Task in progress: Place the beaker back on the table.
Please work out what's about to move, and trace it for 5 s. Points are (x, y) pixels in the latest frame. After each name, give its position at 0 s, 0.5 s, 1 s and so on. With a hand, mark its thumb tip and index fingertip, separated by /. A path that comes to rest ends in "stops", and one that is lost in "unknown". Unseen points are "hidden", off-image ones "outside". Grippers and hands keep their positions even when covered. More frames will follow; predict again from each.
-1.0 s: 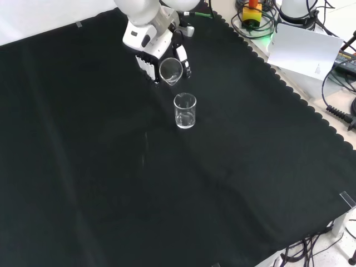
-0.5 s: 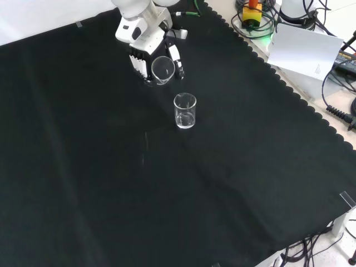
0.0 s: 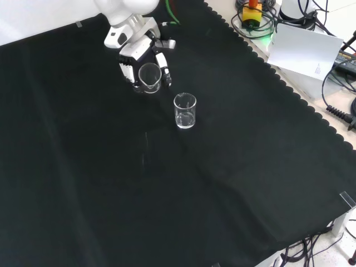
clear glass beaker: (150, 78) (138, 90) (133, 96) (132, 97) (131, 98) (133, 99) (131, 96) (130, 97) (129, 100) stops
five-fingered robot hand: (169, 85)/(140, 90) (157, 95)/(128, 101) (151, 103)/(123, 107) (149, 103)/(121, 108) (149, 104)/(121, 110) (151, 108)/(121, 114) (148, 105)/(116, 112) (146, 105)/(109, 112) (144, 100)/(100, 107) (150, 92)/(102, 99) (149, 73)/(98, 77)

